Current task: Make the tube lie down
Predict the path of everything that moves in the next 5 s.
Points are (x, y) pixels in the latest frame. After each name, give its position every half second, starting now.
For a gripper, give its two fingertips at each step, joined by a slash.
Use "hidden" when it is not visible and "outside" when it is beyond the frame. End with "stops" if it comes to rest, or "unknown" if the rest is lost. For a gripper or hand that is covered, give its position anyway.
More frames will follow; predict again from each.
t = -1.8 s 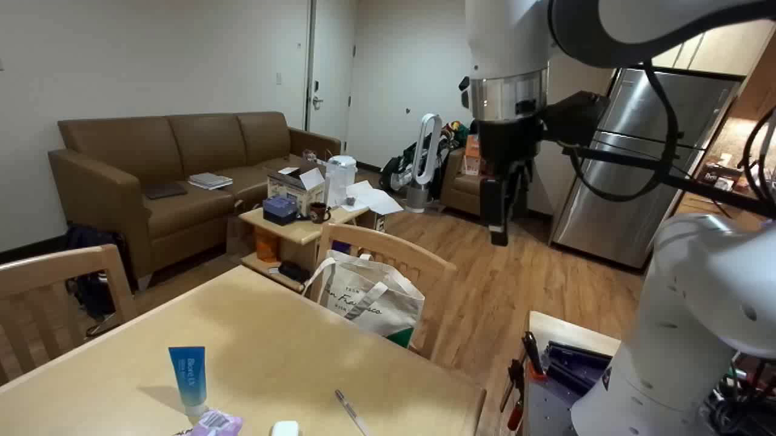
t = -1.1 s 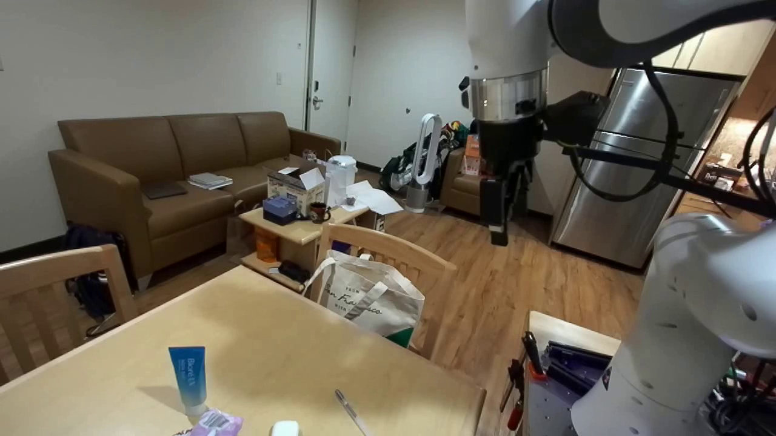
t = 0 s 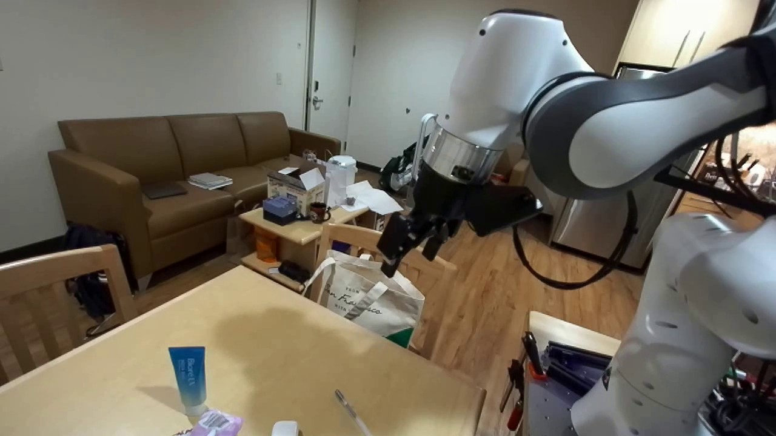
gripper: (426, 258)/(388, 272) (350, 258)/(301, 258) (331, 266)/(283, 273) (301, 267)/(253, 279) (284, 317)/(241, 350) (263, 332)/(223, 374) (264, 317)/(244, 363) (267, 304)/(256, 352) (215, 323)/(200, 369) (206, 331)/(189, 376) (213, 320)/(203, 363)

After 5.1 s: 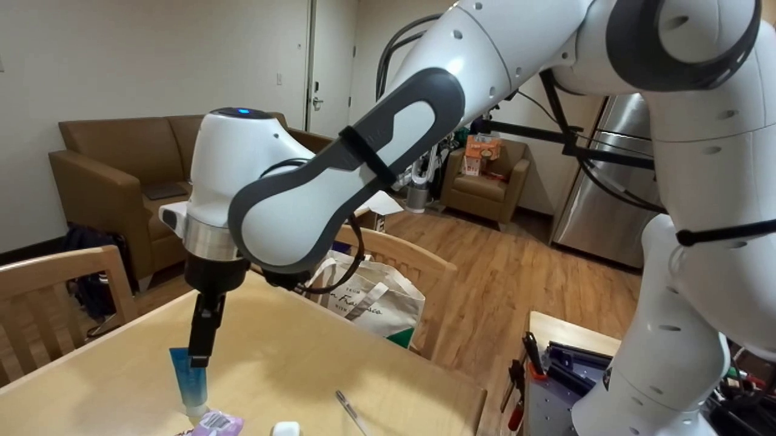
gripper: (212, 319)/(201, 363) (215, 309)/(210, 352) (209, 357)/(208, 407) (206, 383)/outside (200, 380)/outside (200, 251)/(194, 291) (200, 256)/(194, 296) (211, 286)/(203, 322) (202, 276)/(194, 308) (198, 272)/(190, 299) (179, 295)/(172, 322)

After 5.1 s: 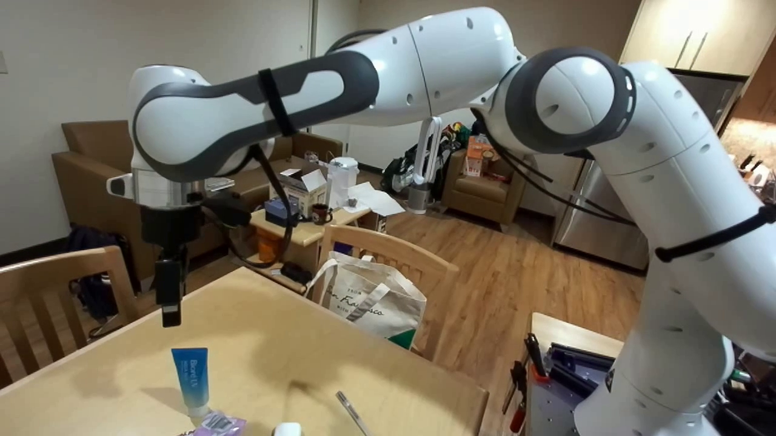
blue sunscreen tube: (193, 380) (193, 380) (192, 381) (192, 381) (192, 381) (166, 392) (148, 390) (157, 388) (196, 385) (217, 379) (211, 383)
gripper: (180, 295)/(173, 322) (175, 302)/(161, 335) (180, 321)/(158, 365) (194, 334)/(171, 375) (198, 362)/(187, 381) (174, 377)/(171, 382) (161, 374)/(157, 376) (176, 376)/(172, 376) (239, 381)/(236, 382) (257, 356)/(243, 364) (250, 333)/(219, 358)

